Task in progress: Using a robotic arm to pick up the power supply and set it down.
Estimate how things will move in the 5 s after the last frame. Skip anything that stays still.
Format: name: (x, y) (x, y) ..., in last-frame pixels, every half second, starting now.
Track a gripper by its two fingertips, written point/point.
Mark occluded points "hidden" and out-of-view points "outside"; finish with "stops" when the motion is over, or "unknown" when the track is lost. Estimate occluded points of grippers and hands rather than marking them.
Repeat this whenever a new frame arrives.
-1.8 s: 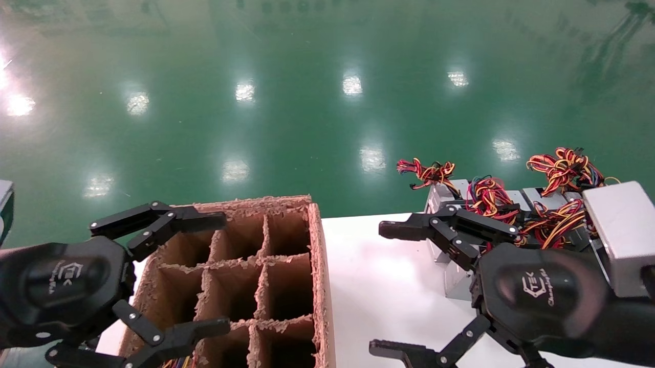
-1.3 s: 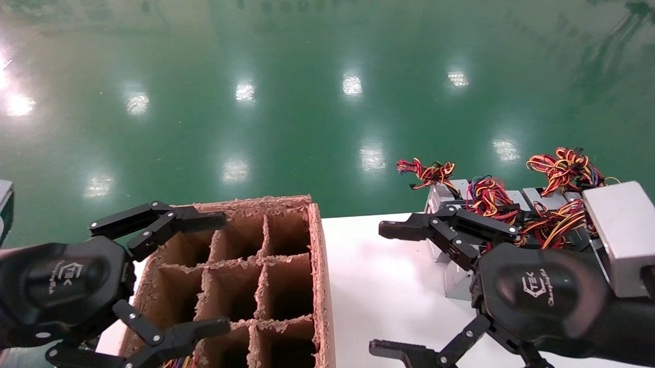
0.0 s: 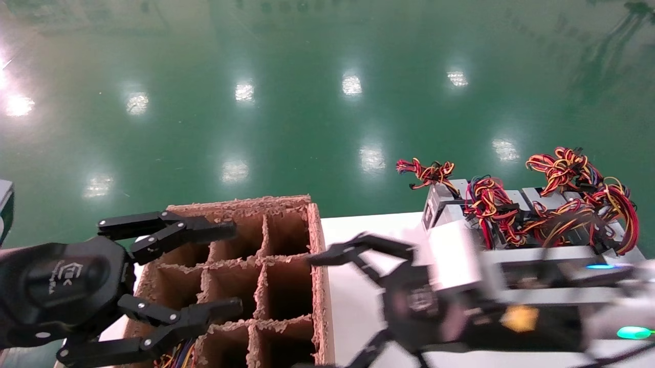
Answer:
grey power supply with colored wires: (178, 363) (178, 363) (178, 363) (178, 363) (178, 363) (177, 361) (171, 360) (169, 360) (172, 359) (225, 324) (341, 231)
robot's left gripper: (236, 310)/(233, 230) (245, 285)/(243, 248) (246, 271)/(246, 261) stops
robot's right gripper: outside/(316, 295) outside/(227, 331) outside/(200, 337) outside/(187, 352) outside/(181, 363) outside outside (165, 360)/(166, 354) (181, 367)/(182, 360) (190, 306)/(192, 296) (375, 117)/(376, 112)

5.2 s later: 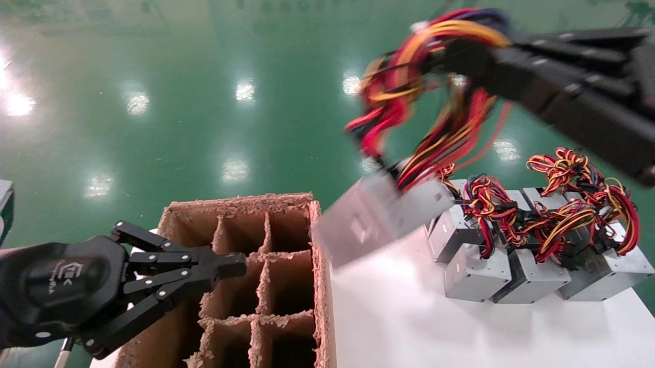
grey power supply with colored wires: (397, 184) (571, 180) (605, 249) (567, 319) (505, 290) (494, 299) (492, 294) (487, 294) (482, 293) stops
robot's right gripper: (462, 81)/(463, 77) outside outside (621, 275)/(621, 272) (554, 258)/(555, 257) (530, 262)/(531, 260) (517, 252)/(518, 251) (505, 247)/(506, 246) (508, 239)/(512, 234) (496, 214)/(508, 197) (465, 234)/(481, 198)

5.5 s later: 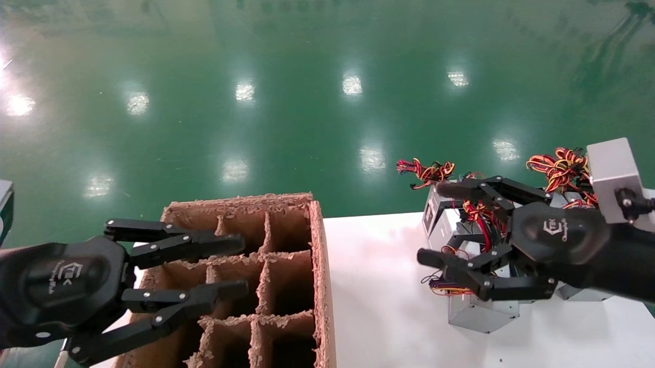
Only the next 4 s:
robot's left gripper: (246, 279)/(244, 253) (240, 302)/(236, 236) (230, 321)/(227, 225) stops
robot's right gripper: (437, 262)/(449, 210) (412, 304)/(419, 232) (396, 356)/(397, 259) stops

